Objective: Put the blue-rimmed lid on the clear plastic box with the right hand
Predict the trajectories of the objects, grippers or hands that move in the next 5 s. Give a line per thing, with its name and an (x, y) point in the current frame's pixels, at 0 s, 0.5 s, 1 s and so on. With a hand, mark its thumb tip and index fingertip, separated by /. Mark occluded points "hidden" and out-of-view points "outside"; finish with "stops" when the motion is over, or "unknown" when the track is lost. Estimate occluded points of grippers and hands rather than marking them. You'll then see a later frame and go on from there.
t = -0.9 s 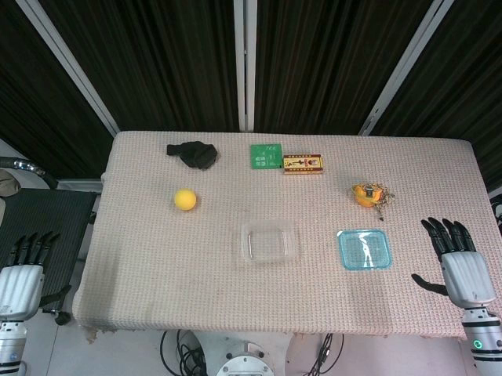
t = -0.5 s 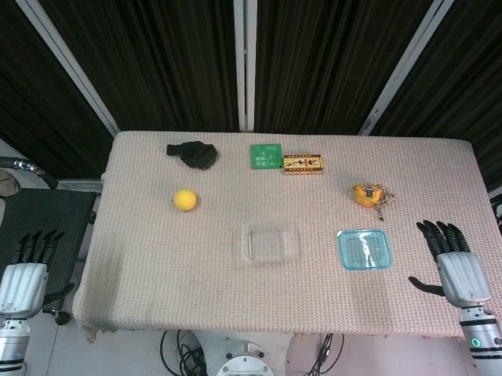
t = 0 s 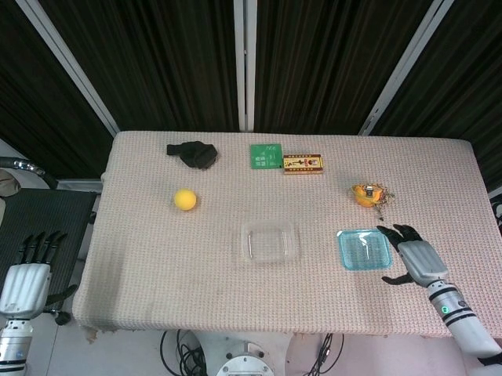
blue-rimmed lid: (364, 249) (364, 249) (364, 249) (364, 248) (341, 244) (306, 239) (271, 241) stops
right robot hand: (382, 277)/(376, 226) (367, 271)/(356, 224) (364, 271)/(352, 226) (362, 269)/(352, 222) (338, 268)/(330, 221) (303, 262)/(295, 215) (270, 264)/(259, 218) (265, 262)/(254, 217) (265, 262)/(253, 218) (267, 262)/(256, 217) (271, 266)/(257, 216)

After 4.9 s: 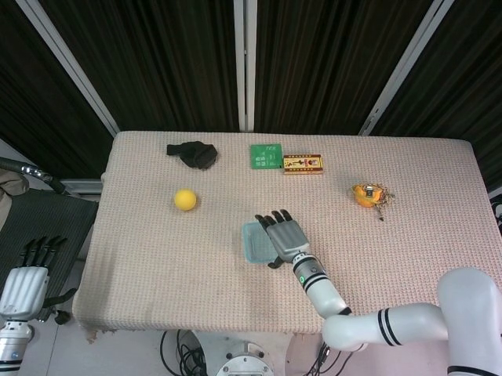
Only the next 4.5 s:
right robot hand: (268, 265)/(255, 215) (280, 270)/(267, 219) (288, 273)/(275, 223) (289, 276)/(276, 225) (292, 289)/(275, 239) (294, 300)/(275, 251) (287, 293)/(267, 242) (271, 280)/(250, 231) (275, 271)/(256, 221) (335, 267)/(335, 213)

